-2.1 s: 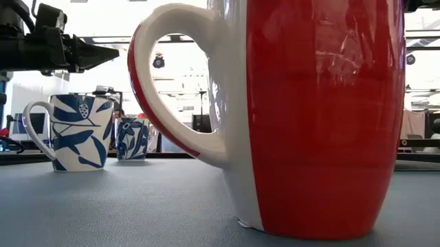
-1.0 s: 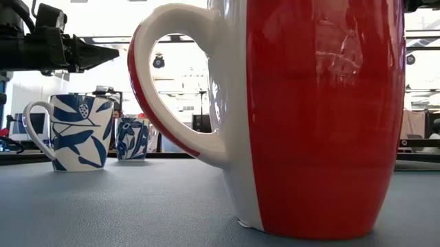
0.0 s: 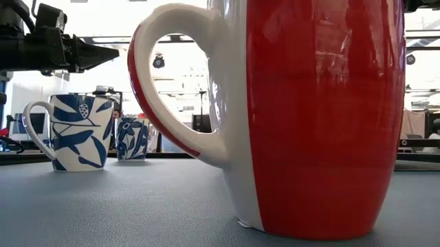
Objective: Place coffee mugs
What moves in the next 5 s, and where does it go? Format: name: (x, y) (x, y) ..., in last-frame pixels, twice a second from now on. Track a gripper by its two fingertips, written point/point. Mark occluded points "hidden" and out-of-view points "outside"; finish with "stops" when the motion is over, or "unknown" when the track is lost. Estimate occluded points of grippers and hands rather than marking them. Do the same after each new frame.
robot's right gripper: (353, 8)/(351, 9) (353, 8)/(351, 9) (353, 4)/(351, 10) (346, 10)/(344, 16) (335, 23)/(334, 29) (327, 36)/(326, 41) (306, 20)/(305, 27) (293, 21)/(293, 30) outside/(335, 3) outside outside

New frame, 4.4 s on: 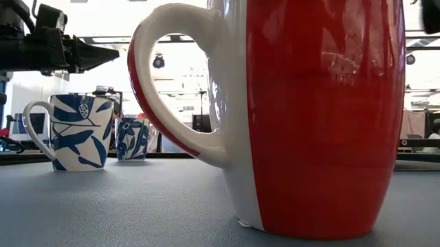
robot's right gripper: outside outside outside outside outside outside (433, 29)/(432, 29) (331, 48)/(331, 48) (326, 79)/(326, 79) (321, 96)/(321, 96) (337, 111)/(337, 111)

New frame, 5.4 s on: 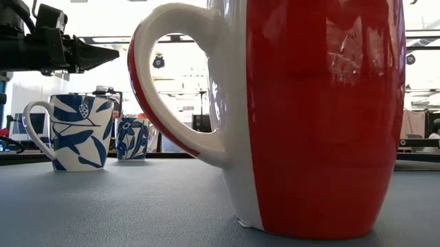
robot's right gripper: (342, 118)/(342, 118) (339, 125)/(340, 125) (339, 124)/(342, 124) (339, 116)/(343, 115) (338, 98)/(342, 98) (324, 76)/(327, 77) (303, 71)/(306, 73) (274, 72)/(277, 78) (246, 94)/(249, 98) (243, 119)/(246, 122) (247, 122)/(247, 122)

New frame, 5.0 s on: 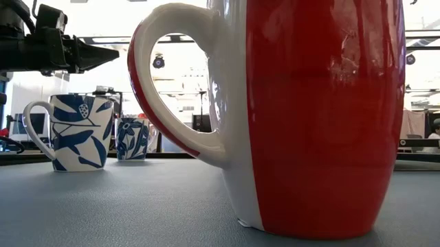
robot's right gripper: (247, 122)/(247, 122) (283, 106)/(283, 106) (299, 108)/(299, 108) (310, 114)/(310, 114) (313, 116)/(313, 116) (315, 118)/(315, 117) (316, 106)/(317, 105) (316, 103)/(317, 104) (317, 104)/(318, 104) (318, 111)/(319, 111) (315, 116)/(315, 116)

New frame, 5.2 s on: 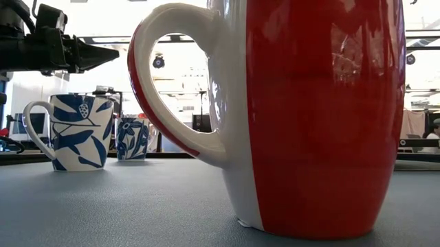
robot's left gripper: (118, 55)/(118, 54) (118, 55)/(118, 54) (118, 55)/(118, 54) (118, 55)/(118, 54) (118, 55)/(118, 54) (118, 55)/(118, 54) (118, 55)/(118, 54) (118, 54)/(118, 53) (118, 50)/(117, 49) (127, 42)/(127, 39) (123, 60)/(124, 56)
robot's right gripper: (314, 116)/(314, 116) (313, 114)/(313, 114) (314, 114)/(314, 114) (314, 114)/(314, 114) (313, 113)/(314, 113) (312, 112)/(313, 112) (303, 93)/(304, 94) (291, 65)/(292, 67) (284, 38)/(286, 42) (280, 27)/(282, 31) (307, 43)/(309, 47)

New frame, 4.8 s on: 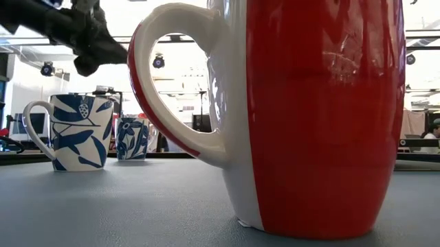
white mug with blue leaf pattern: (76, 132) (76, 132) (76, 132) (83, 132) (122, 129) (161, 127) (201, 132) (222, 135) (226, 136) stops
robot's left gripper: (132, 62)/(132, 59) (100, 56)/(101, 50) (82, 81)/(84, 77) (90, 111)/(95, 108) (111, 115)/(112, 115) (174, 109)/(175, 109) (219, 108)/(220, 108) (229, 114)/(231, 114) (223, 95)/(231, 93) (164, 84)/(168, 86) (134, 107)/(139, 108)
robot's right gripper: (291, 35)/(293, 39) (317, 51)/(318, 54) (319, 55)/(320, 57) (320, 54)/(320, 58) (322, 55)/(322, 59) (322, 55)/(322, 58) (321, 55)/(322, 58) (322, 55)/(322, 58) (322, 55)/(321, 59) (321, 55)/(321, 59) (309, 52)/(310, 56)

